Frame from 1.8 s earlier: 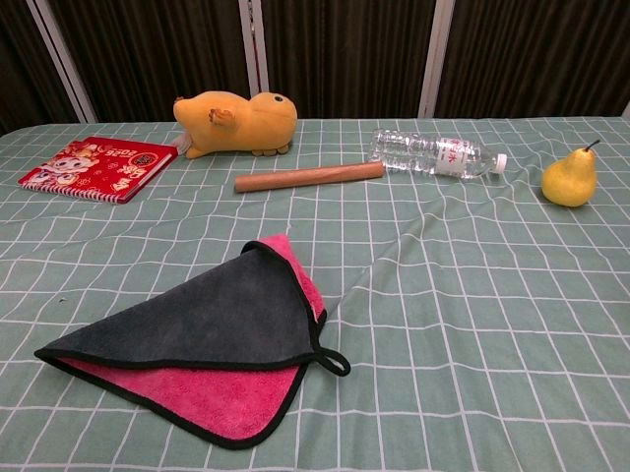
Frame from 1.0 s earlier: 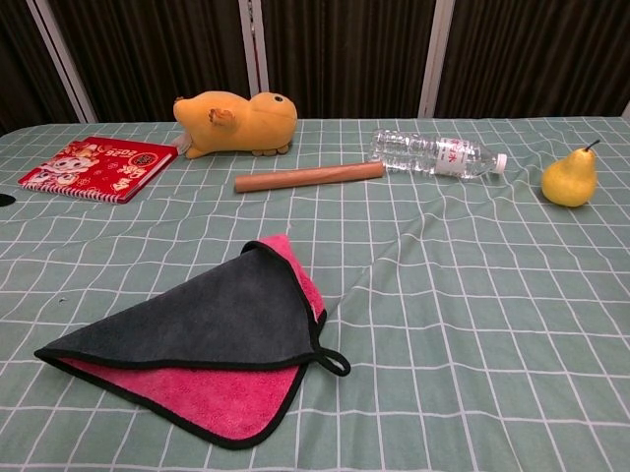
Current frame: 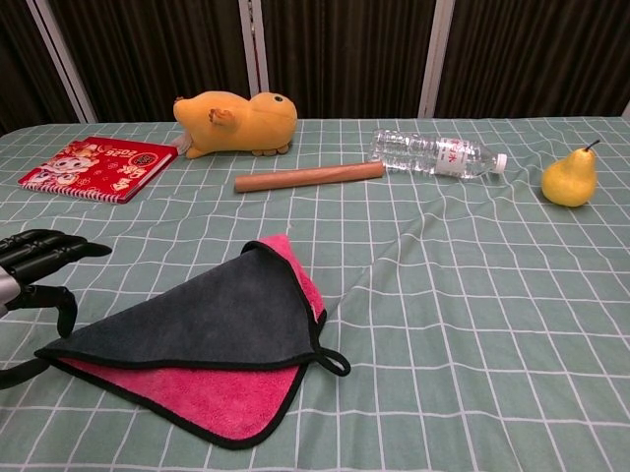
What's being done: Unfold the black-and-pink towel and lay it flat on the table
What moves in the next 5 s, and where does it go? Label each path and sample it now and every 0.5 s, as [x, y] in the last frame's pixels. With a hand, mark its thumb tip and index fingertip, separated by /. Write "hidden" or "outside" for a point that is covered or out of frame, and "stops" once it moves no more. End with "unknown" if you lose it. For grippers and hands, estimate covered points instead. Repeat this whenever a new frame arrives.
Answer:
black-and-pink towel: [216, 340] [214, 339] [213, 338] [213, 338] [212, 338] [211, 338] [211, 337] [211, 336] [211, 334] [211, 333] [209, 329]
left robot hand: [47, 362]/[64, 334] [54, 340]/[64, 325] [58, 321]/[63, 315] [57, 322]/[62, 316] [56, 323]/[60, 316] [51, 321]/[56, 313] [48, 318]/[53, 311] [50, 315]/[55, 307] [57, 312]/[61, 305] [59, 310]/[63, 303] [59, 299]/[64, 291]
right robot hand: outside outside outside outside [434, 421]/[419, 386] [357, 418]/[335, 378] [318, 399]/[295, 358] [320, 382]/[296, 343] [324, 371]/[307, 338] [320, 355]/[311, 334] [317, 326]/[312, 317]

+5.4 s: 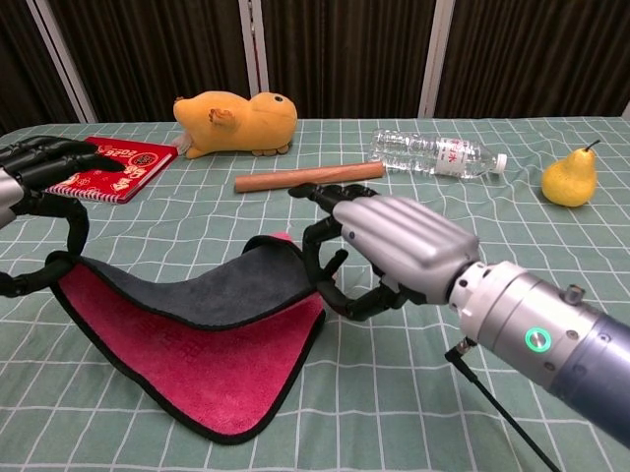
black-and-pink towel: [205, 321] [219, 293] [243, 214] [303, 104] [375, 113] [305, 106] [233, 103] [207, 100] [225, 83] [232, 87] [231, 142]
left robot hand: [67, 264]/[74, 256] [114, 200]/[121, 191] [173, 68]/[180, 57] outside outside outside outside outside outside outside [88, 106]/[93, 94]
right robot hand: [321, 285]/[315, 277] [358, 175]/[352, 169] [386, 95]/[379, 89] [429, 14]/[423, 3] [487, 2]/[482, 0] [443, 35]/[438, 28] [376, 68]/[370, 59] [366, 69]/[359, 58] [368, 40]/[363, 28] [370, 30]/[365, 17] [391, 72]/[386, 59]

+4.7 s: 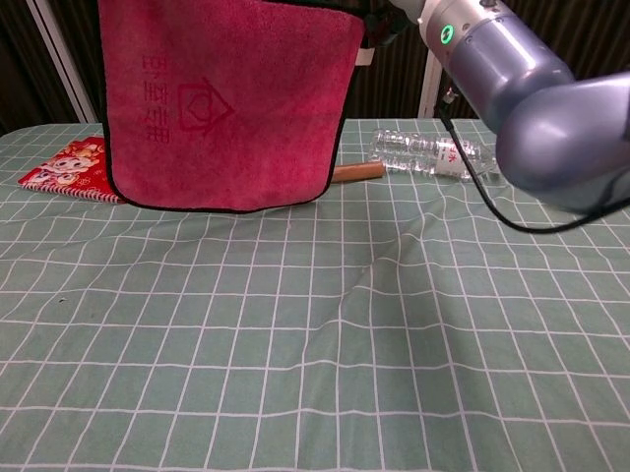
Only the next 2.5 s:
black-and-pink towel: [229, 94] [232, 173] [251, 245] [252, 302] [246, 331] [246, 331]
left robot hand: outside [88, 106]/[93, 94] [116, 177]/[121, 167] [124, 237]/[147, 218] [85, 285]/[154, 228] [33, 308]/[142, 210]
right robot hand: [371, 31]/[366, 19] [404, 98]/[400, 87] [451, 145]/[443, 127] [473, 177]/[461, 126] [477, 195]/[462, 111] [478, 202]/[462, 111]

